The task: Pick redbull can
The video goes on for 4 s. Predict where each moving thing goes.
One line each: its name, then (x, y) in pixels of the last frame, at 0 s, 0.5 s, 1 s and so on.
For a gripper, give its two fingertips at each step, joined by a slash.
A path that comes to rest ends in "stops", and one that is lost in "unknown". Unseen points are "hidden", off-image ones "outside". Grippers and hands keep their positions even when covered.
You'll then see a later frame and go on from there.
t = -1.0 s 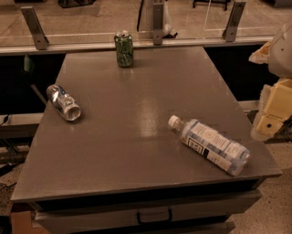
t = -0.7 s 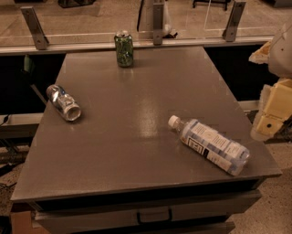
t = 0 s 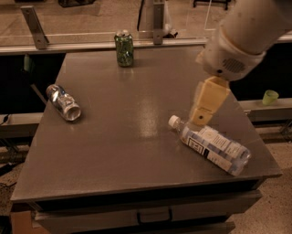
silver Red Bull can: (63, 103) (63, 103) (63, 103) (63, 103) (63, 103) (63, 103) (63, 103) (63, 101) (73, 95)
robot gripper: (195, 127)/(198, 59) (141, 115)/(150, 53) (122, 109)/(135, 49) (78, 106)/(95, 50) (54, 109)/(75, 58) (44, 111)/(68, 68) (47, 111)/(74, 78) (53, 110)/(67, 92) (66, 105)/(76, 91)

